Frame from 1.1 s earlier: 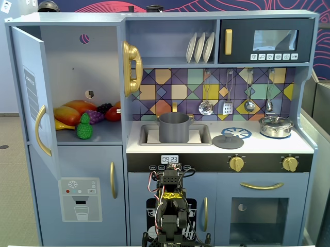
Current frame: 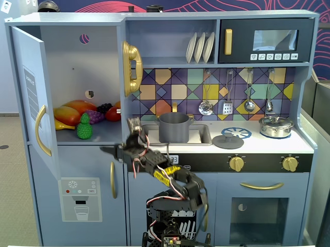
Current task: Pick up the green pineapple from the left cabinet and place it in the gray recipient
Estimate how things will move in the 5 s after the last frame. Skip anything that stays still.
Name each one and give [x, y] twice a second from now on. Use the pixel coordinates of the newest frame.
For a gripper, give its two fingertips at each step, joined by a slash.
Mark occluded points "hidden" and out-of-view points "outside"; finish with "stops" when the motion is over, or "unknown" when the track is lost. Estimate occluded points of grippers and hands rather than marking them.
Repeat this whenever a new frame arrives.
green toy pineapple: [85, 128] [85, 128] [85, 128] [85, 128] [89, 126] [109, 118] [156, 109] [171, 109] hidden hidden hidden
black robot gripper: [100, 148]/[115, 145] [87, 142]/[105, 137] [75, 136]/[96, 130] [71, 135]/[92, 128] [79, 131]/[94, 126] [100, 126]/[115, 120] [148, 113]/[163, 111] [163, 110]/[179, 110] [163, 109]/[180, 109] [166, 144]/[175, 144] [169, 174]/[172, 174]

